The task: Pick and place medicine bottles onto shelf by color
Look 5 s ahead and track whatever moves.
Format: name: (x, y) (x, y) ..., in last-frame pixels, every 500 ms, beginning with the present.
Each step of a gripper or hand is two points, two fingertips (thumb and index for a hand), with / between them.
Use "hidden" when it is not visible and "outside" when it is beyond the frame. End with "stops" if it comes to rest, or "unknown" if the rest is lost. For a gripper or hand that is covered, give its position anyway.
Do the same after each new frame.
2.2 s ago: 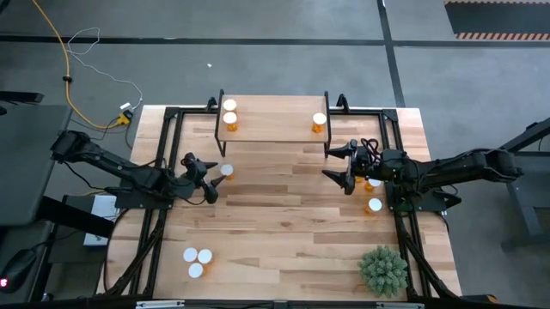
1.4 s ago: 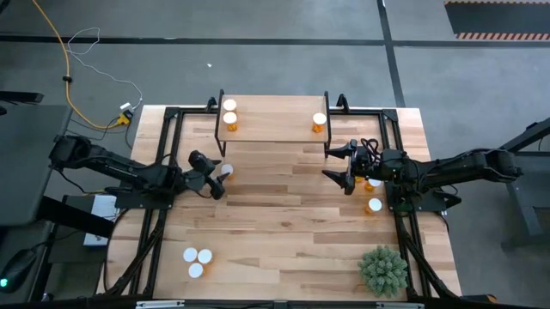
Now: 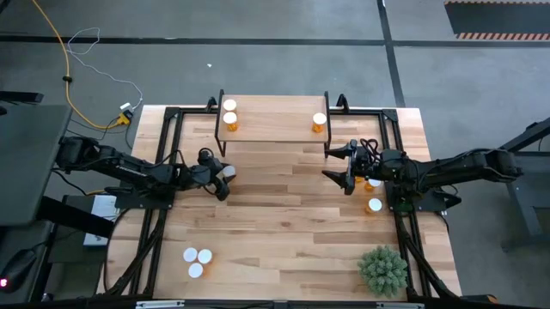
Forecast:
orange pill bottle with white cap: (229, 173) (242, 181) (242, 149) (230, 130) stops
orange pill bottle with white cap: (230, 121) (230, 121) (230, 121) (230, 121) (234, 118) (255, 117) (264, 117) (260, 117) (257, 117) (256, 117) hidden
robot's left gripper: (230, 166)/(235, 175) (244, 174)/(246, 185) (244, 137)/(249, 149) (229, 123)/(237, 132) (232, 121)/(240, 128) (231, 119)/(240, 127) (230, 118)/(239, 127) (232, 107)/(243, 119) (230, 119)/(237, 133) (228, 127)/(233, 142) (228, 127)/(233, 142)
robot's right gripper: (322, 170)/(324, 152) (322, 170)/(324, 152) (322, 171)/(324, 152) (322, 171)/(324, 153) (322, 171)/(324, 153) (322, 171)/(324, 153) (322, 171)/(324, 153) (323, 164)/(326, 147) (297, 155)/(302, 132) (271, 137)/(272, 116) (258, 125)/(260, 105)

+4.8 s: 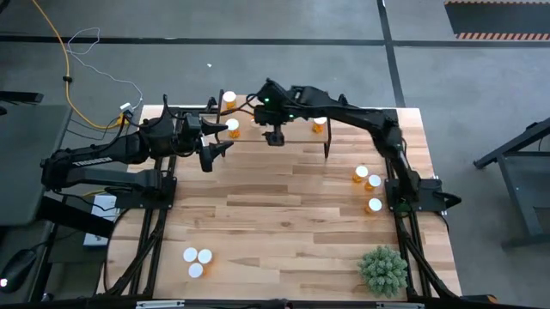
human hand: outside outside (290, 296)/(290, 270) (290, 300)/(291, 275) (288, 303)/(290, 280) (283, 305)/(282, 286) (274, 307)/(264, 296) (271, 307)/(257, 298) (273, 307)/(260, 297) (275, 307)/(263, 300) (278, 307)/(265, 302)
robot's left gripper: (228, 127)/(233, 142) (228, 128)/(233, 144) (228, 128)/(233, 144) (228, 130)/(233, 145) (231, 131)/(236, 146) (231, 136)/(236, 151) stops
robot's right gripper: (264, 134)/(264, 113) (256, 104)/(263, 87) (258, 100)/(269, 87) (258, 111)/(267, 96) (258, 115)/(266, 100) (262, 118)/(261, 98) (261, 133)/(251, 114) (255, 136)/(245, 118) (258, 138)/(250, 119) (258, 139)/(252, 122) (257, 136)/(253, 124)

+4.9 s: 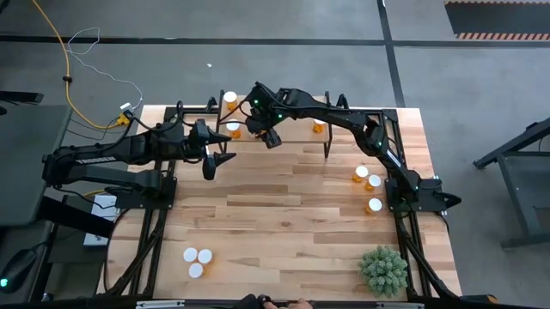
orange pill bottle with white cap: hidden hidden (287, 133) (306, 133) (305, 135) (288, 128) (285, 124) (287, 123) (287, 124) stops
robot's right gripper: (257, 137)/(253, 125) (265, 119)/(264, 109) (286, 143)/(282, 136) (308, 144)/(306, 134) (301, 138)/(305, 129) (276, 132)/(284, 125) (278, 125)/(287, 120) (280, 124)/(289, 119) (278, 125)/(288, 120) (275, 128)/(290, 120) (280, 146)/(294, 134)

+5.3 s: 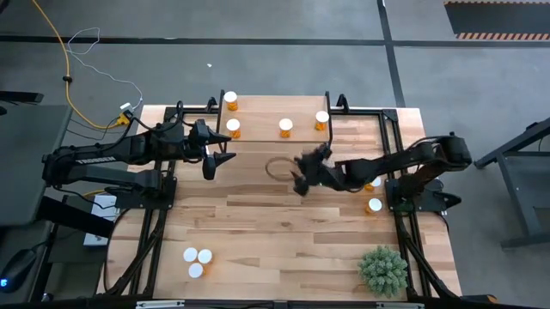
orange pill bottle with white cap: (373, 206) (373, 206) (373, 206) (373, 206) hidden hidden (312, 160) hidden hidden hidden hidden
robot's right gripper: (291, 172)/(302, 156) (319, 208)/(325, 191) (362, 207)/(376, 195) (367, 213)/(381, 201) (367, 213)/(379, 203) (369, 213)/(377, 206) (321, 200)/(326, 190) (304, 128)/(311, 119) (300, 131)/(306, 123) stops

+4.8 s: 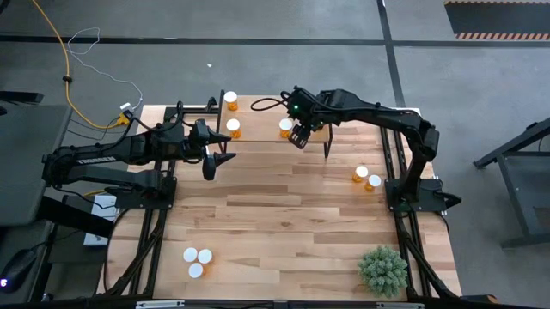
robot's left gripper: (232, 139)/(236, 154) (232, 139)/(236, 154) (232, 139)/(236, 154) (233, 141)/(235, 158) (236, 161)/(236, 178) (235, 156)/(236, 172) (237, 179)/(235, 195) (227, 219)/(224, 237) (214, 246)/(213, 264) (209, 247)/(208, 265) (206, 246)/(206, 263)
robot's right gripper: (297, 131)/(303, 122) (297, 131)/(305, 119) (299, 122)/(307, 108) (307, 148)/(312, 133) (313, 166)/(315, 152) (310, 169)/(313, 156) stops

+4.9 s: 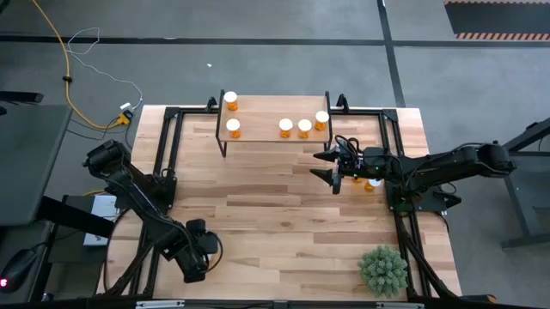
orange pill bottle with white cap: (206, 257) (206, 257) (206, 257) hidden (254, 144) hidden hidden hidden (248, 108) stops
robot's left gripper: (207, 246)/(206, 263) (206, 247)/(206, 262) (206, 248)/(206, 261) (223, 229)/(221, 243) (252, 136)/(252, 150) (246, 103)/(250, 114) (247, 107)/(252, 116) (247, 108)/(252, 117) (244, 92)/(253, 104) (263, 98)/(268, 112) (242, 161)/(240, 176)

